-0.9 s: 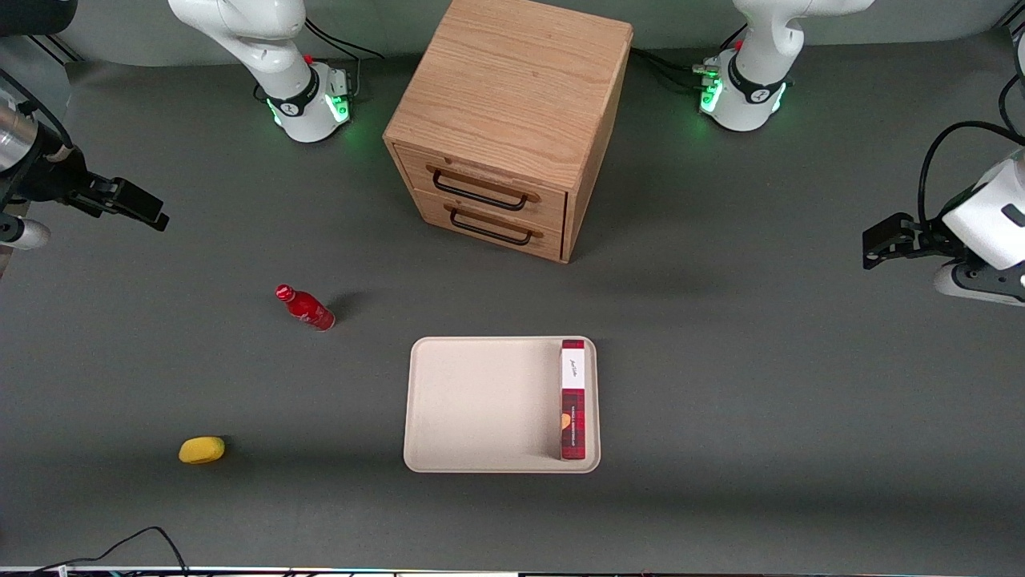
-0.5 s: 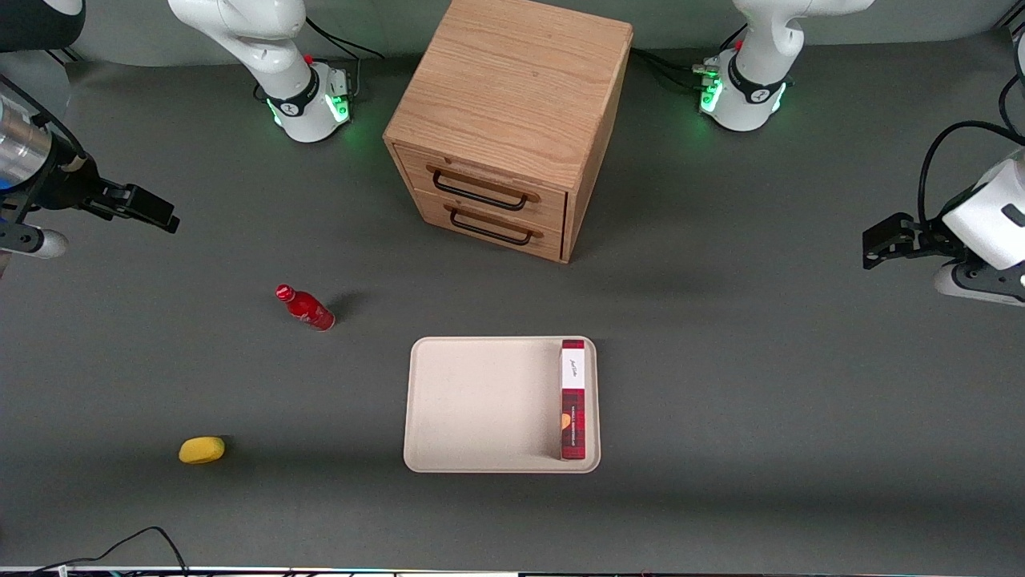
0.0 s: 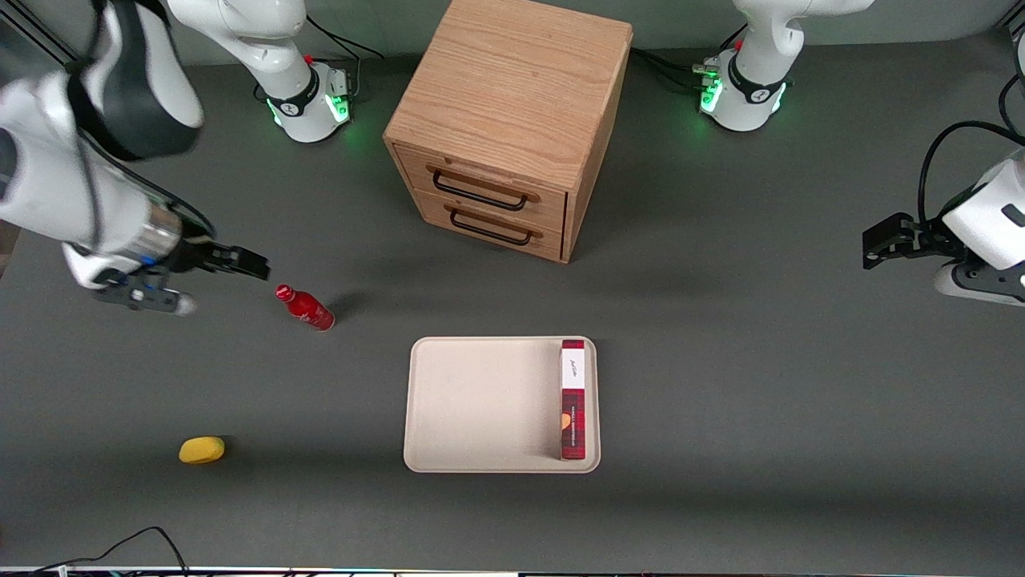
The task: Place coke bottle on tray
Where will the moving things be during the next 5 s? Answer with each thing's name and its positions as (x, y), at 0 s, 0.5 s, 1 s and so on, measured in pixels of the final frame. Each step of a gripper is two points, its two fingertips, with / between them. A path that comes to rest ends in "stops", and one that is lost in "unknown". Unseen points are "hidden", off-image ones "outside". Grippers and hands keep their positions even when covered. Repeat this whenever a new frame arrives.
red coke bottle: (307, 308) (307, 308) (307, 308) (272, 296) (235, 283) (286, 326) (371, 389) (413, 423) stops
left gripper: (266, 261)/(266, 276) (286, 277)/(284, 290) (307, 293)/(302, 304) (262, 276)/(258, 289) (216, 257)/(211, 272) (262, 311)/(256, 327) (355, 380)/(347, 398) (386, 401)/(379, 419) (358, 376)/(351, 390) (222, 253)/(221, 271) (194, 201)/(194, 221)

